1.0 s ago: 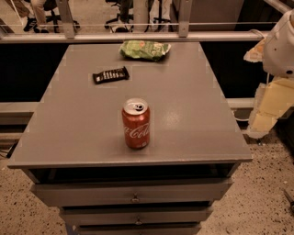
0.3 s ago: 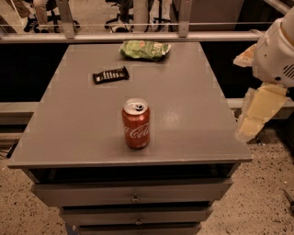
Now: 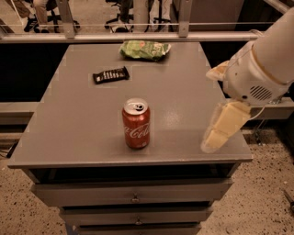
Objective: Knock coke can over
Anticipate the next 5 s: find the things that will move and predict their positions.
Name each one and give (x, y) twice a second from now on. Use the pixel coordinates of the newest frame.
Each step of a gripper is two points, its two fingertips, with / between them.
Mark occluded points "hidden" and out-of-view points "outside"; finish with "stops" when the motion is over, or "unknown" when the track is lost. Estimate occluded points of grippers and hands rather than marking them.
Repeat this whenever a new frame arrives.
red coke can: (136, 123) (136, 123) (136, 123) (136, 123) (134, 120) (131, 116) (128, 111) (122, 100) (125, 96) stops
robot gripper: (207, 149)/(208, 75) (175, 153)/(185, 84) (145, 156)/(164, 92) (131, 155)/(153, 95) (117, 144)/(144, 88) (104, 127)/(135, 77) (91, 111)/(126, 65) (79, 92)/(114, 48) (89, 92)/(120, 48) (120, 104)/(145, 56) (148, 114)/(168, 62)

